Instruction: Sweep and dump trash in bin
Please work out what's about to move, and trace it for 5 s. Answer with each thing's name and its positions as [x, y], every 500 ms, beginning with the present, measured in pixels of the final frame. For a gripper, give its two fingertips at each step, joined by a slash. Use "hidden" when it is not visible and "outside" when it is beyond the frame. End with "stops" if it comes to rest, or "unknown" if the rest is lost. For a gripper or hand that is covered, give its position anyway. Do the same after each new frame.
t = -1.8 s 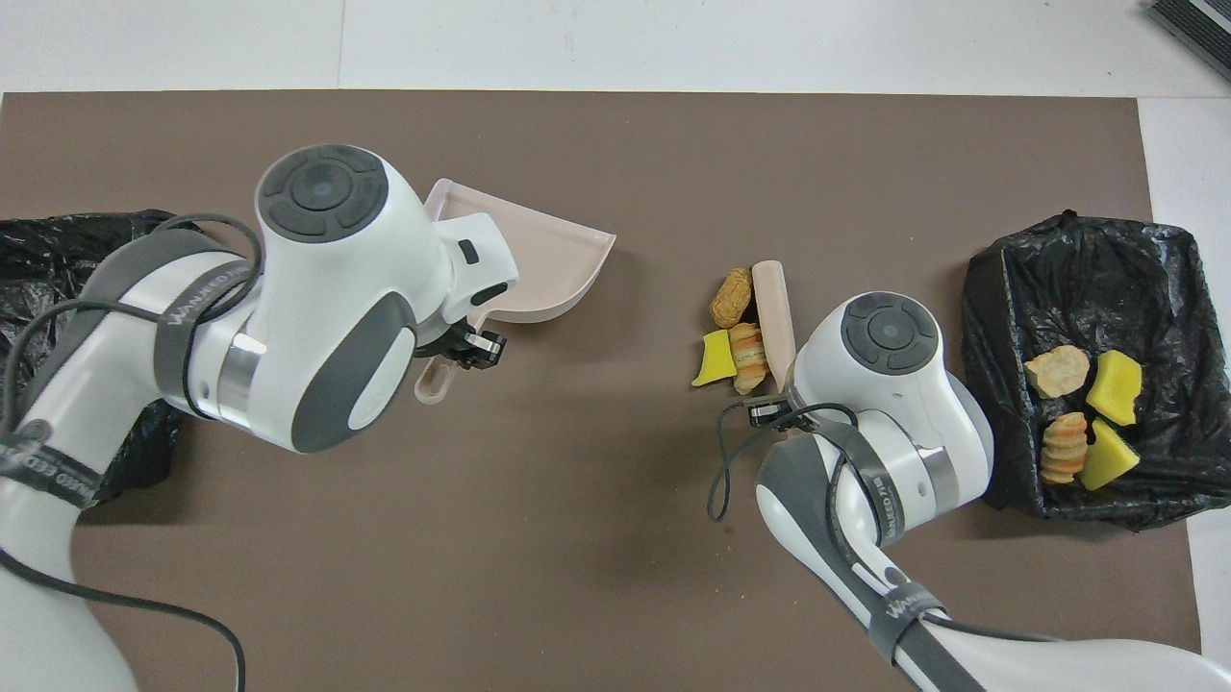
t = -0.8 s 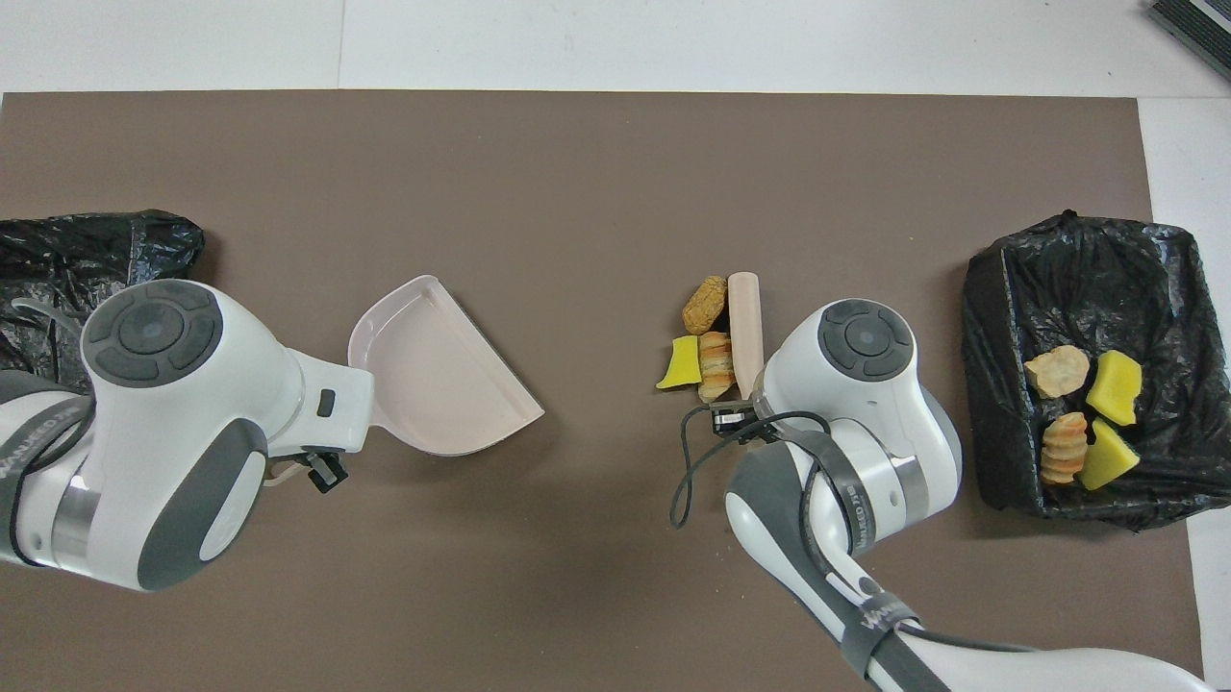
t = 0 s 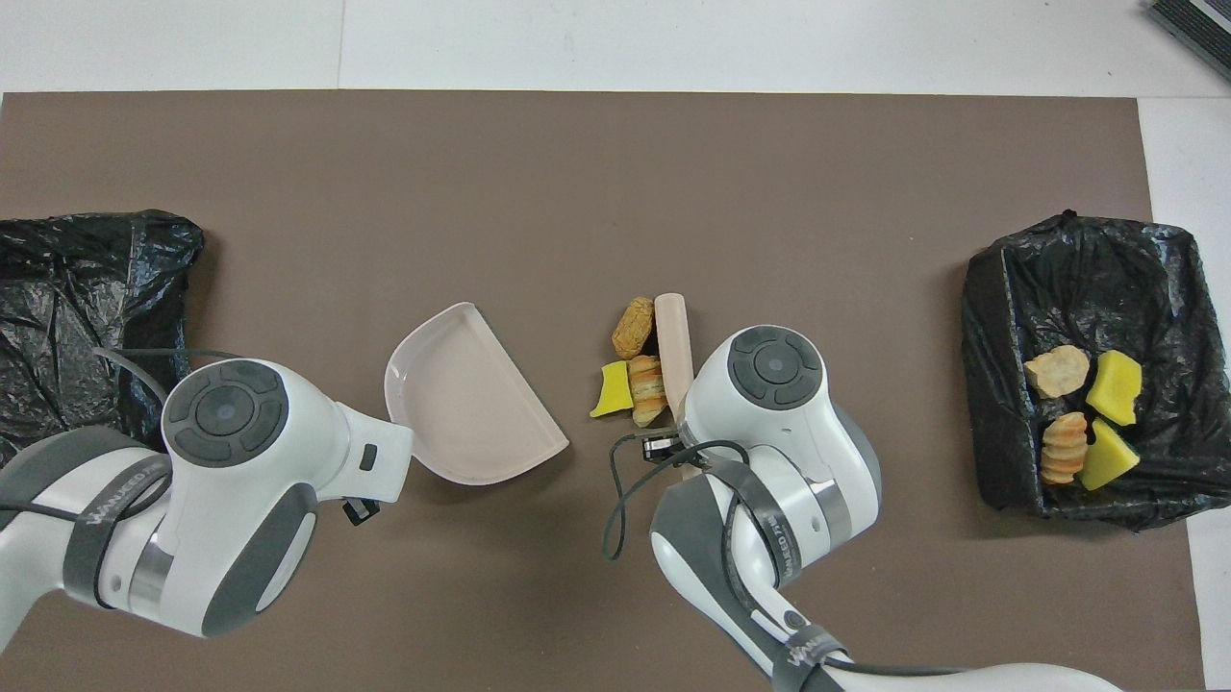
beige dustpan: [456, 406] [468, 408] [473, 409] [471, 404] [467, 397] [463, 392] [462, 390] [462, 390] [462, 389] [463, 388] [471, 381]
beige hand brush: [683, 409] [615, 416] [555, 440] [558, 452] [605, 418] [623, 365] hidden hidden hidden [592, 381] [634, 348]
yellow sponge piece: [614, 390] [545, 402] [499, 414] [490, 419] [491, 415] [488, 409] [487, 407] [487, 406] [476, 405] [463, 404] [467, 397]
brown nugget: [633, 325] [571, 330] [533, 326] [525, 319] [524, 316] [521, 313] [519, 312] [516, 317] [543, 316] [574, 315] [568, 320]
striped bread piece: [646, 388] [584, 388] [545, 399] [539, 405] [541, 398] [536, 386] [531, 383] [524, 391] [515, 401] stops
robot's left gripper: [358, 478]/[344, 456] [375, 485]/[360, 463] [380, 486]/[365, 464] [382, 486]/[366, 465] [387, 482]/[369, 463] [390, 482]/[370, 465] [389, 481]/[370, 464] [389, 481]/[370, 464] [390, 482]/[370, 464] [390, 481]/[370, 464] [401, 470]/[381, 453]
robot's right gripper: [699, 457]/[680, 459] [632, 466]/[613, 466] [571, 495]/[551, 498] [570, 520]/[550, 526] [653, 481]/[632, 487] [660, 420]/[640, 426] [641, 399]/[622, 406] [604, 434]/[586, 444] [598, 481]/[582, 493] [629, 448]/[611, 459] [684, 398]/[666, 408]

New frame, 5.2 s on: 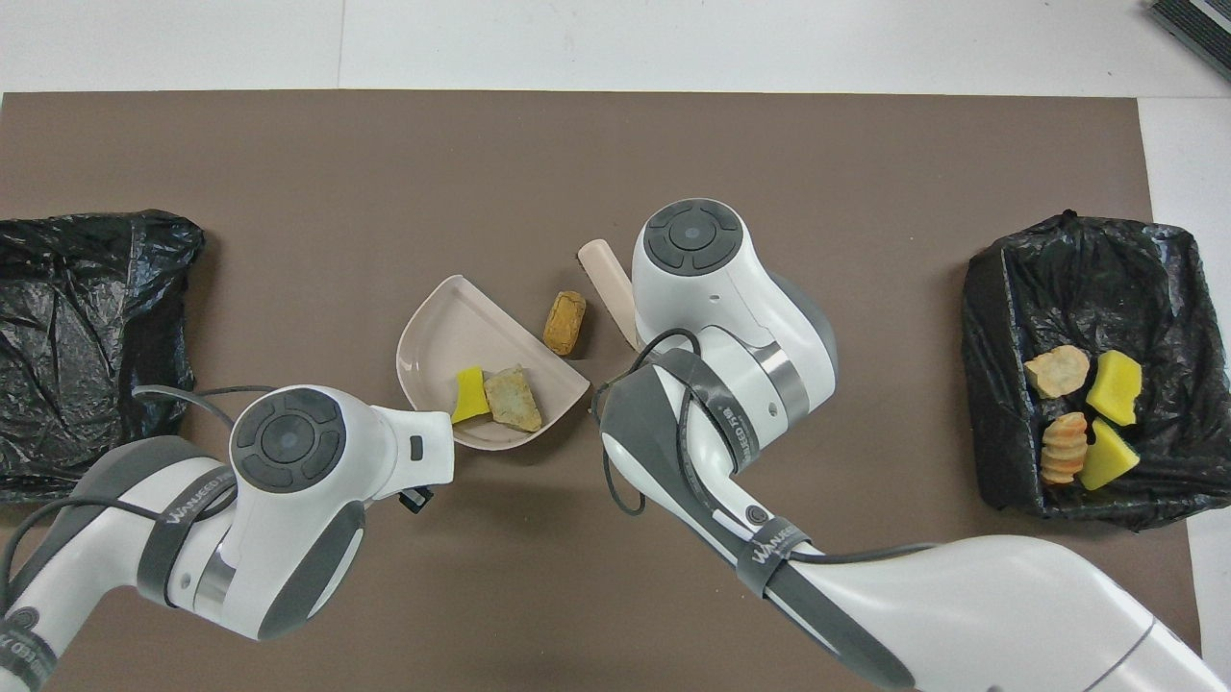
beige dustpan: [473, 379] [473, 379] [473, 379] [469, 371] [419, 342] [298, 278] [154, 267] [32, 310] hidden hidden hidden
beige hand brush: [648, 336] [627, 353] [562, 409] [580, 397] [660, 369] hidden [616, 542] [618, 550] stops
yellow sponge piece: [469, 394] [469, 394] [435, 389] [426, 382] [383, 361] [264, 311] [123, 300] [0, 346] hidden hidden hidden
brown nugget: [564, 321] [560, 323] [504, 368] [494, 366] [444, 338] [324, 272] [183, 254] [36, 295] [10, 344] [27, 377] [59, 383]
striped bread piece: [512, 398] [512, 398] [486, 408] [479, 400] [435, 370] [320, 306] [179, 288] [27, 329] hidden hidden [8, 381]
robot's left gripper: [402, 471]/[383, 454] [403, 470]/[384, 453] [403, 470]/[384, 453] [405, 466]/[384, 450] [369, 443]/[346, 431] [258, 392]/[230, 383] [110, 387]/[77, 381] outside outside outside outside
robot's right gripper: [687, 389]/[670, 399] [671, 396]/[655, 407] [601, 461]/[585, 472] [613, 456]/[596, 466] [707, 429]/[686, 437] [657, 525]/[634, 527] [633, 603]/[612, 605] [639, 605]/[609, 607] [653, 580]/[575, 588] [736, 503]/[650, 522] [853, 421]/[765, 450]

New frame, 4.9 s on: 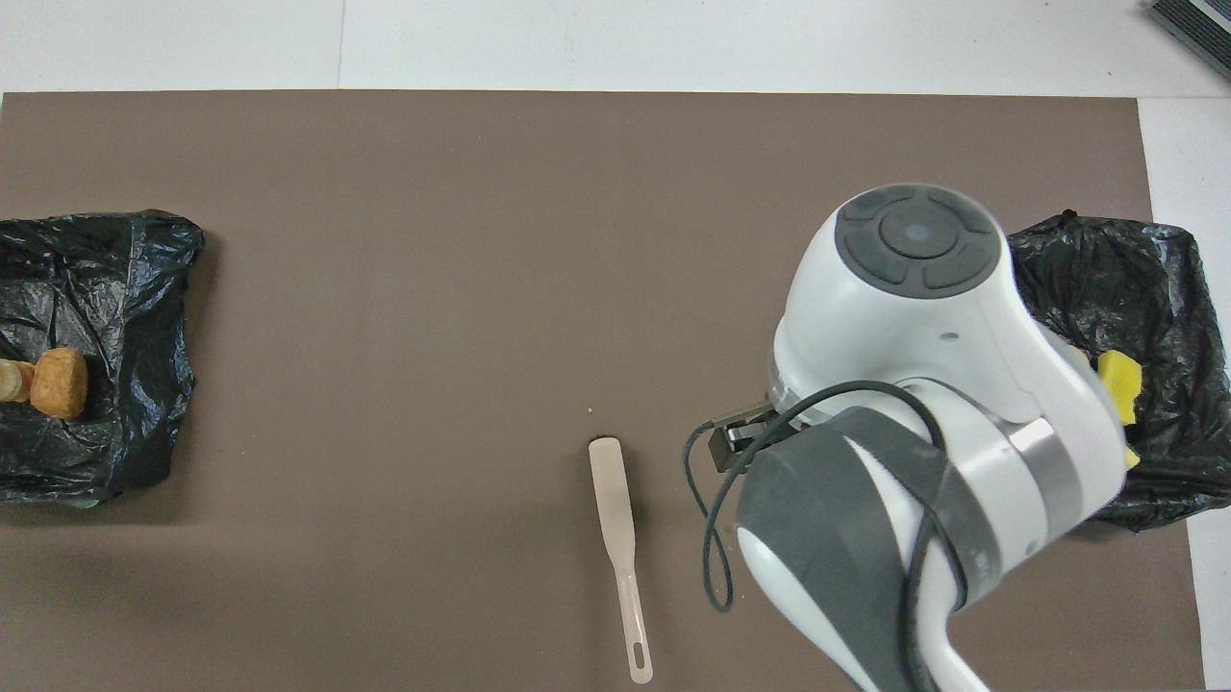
beige dustpan: hidden hidden hidden hidden hidden hidden [0, 322] [0, 291] [67, 232] [215, 171] [414, 186]
striped bread piece: [8, 381] [9, 380] [15, 378] [19, 377] [19, 382] [32, 395] [46, 404] [46, 404] [46, 404] [46, 404] hidden
robot's left gripper: outside outside outside outside outside outside outside outside outside [150, 299]/[115, 285] [375, 306]/[343, 297]
robot's right gripper: [839, 431]/[750, 459] [915, 376]/[825, 412] [1000, 322]/[904, 344] [1132, 282]/[1028, 289] [1173, 283]/[1067, 282] [1201, 320]/[1090, 315] [1193, 323]/[1083, 318] [1193, 323]/[1083, 318] [1193, 323]/[1083, 318] [1194, 337]/[1084, 333] [1201, 341]/[1089, 336]

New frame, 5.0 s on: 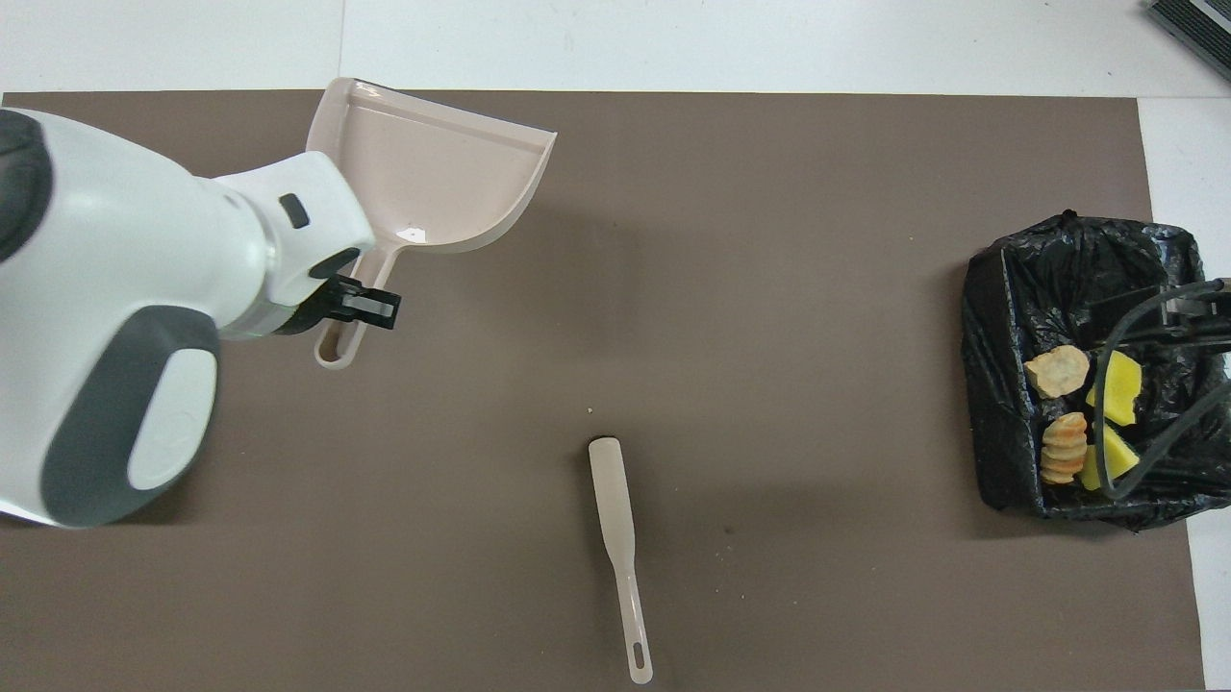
beige dustpan: [417, 186] [563, 230] [593, 270] [593, 275] stops
robot's left gripper: [377, 306]/[346, 297] [548, 332]/[521, 327] [596, 360]/[570, 359] [608, 361]/[584, 364] [612, 371]/[587, 373] [615, 355]/[546, 369] [486, 287]/[412, 312] [303, 291]/[214, 309] [232, 311]/[139, 321] [112, 317]/[12, 322] [56, 342]/outside

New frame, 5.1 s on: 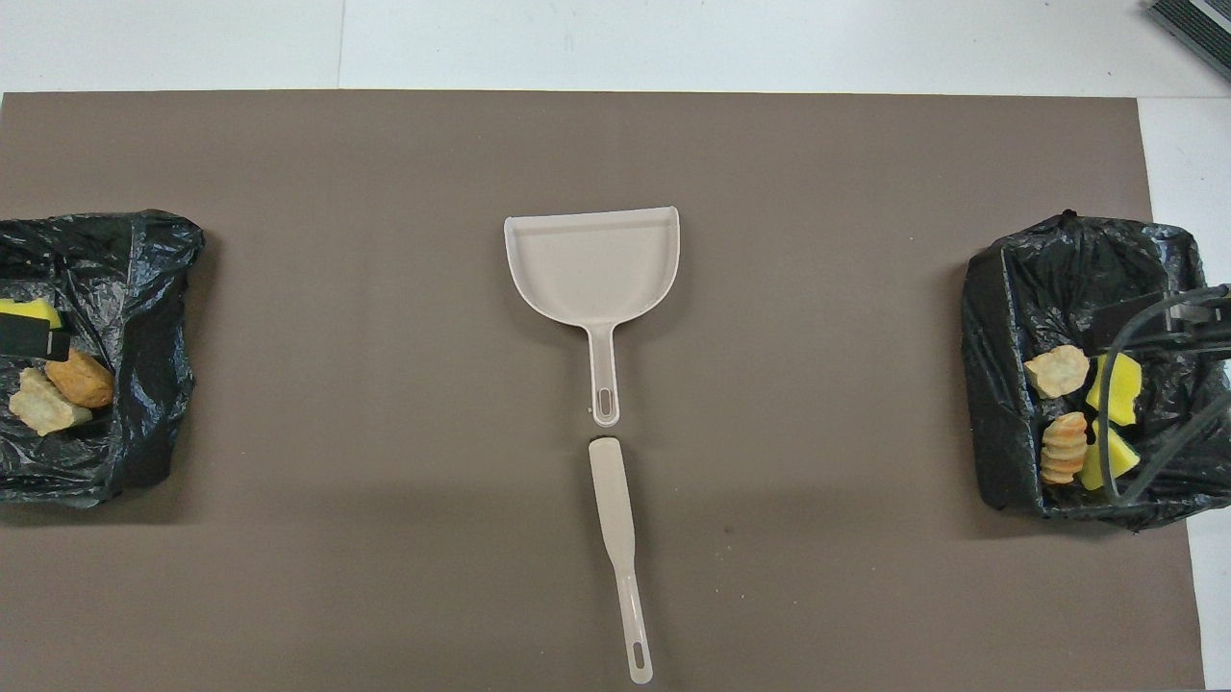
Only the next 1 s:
robot's left gripper: [54, 345]/outside [49, 363]/outside [83, 363]/outside

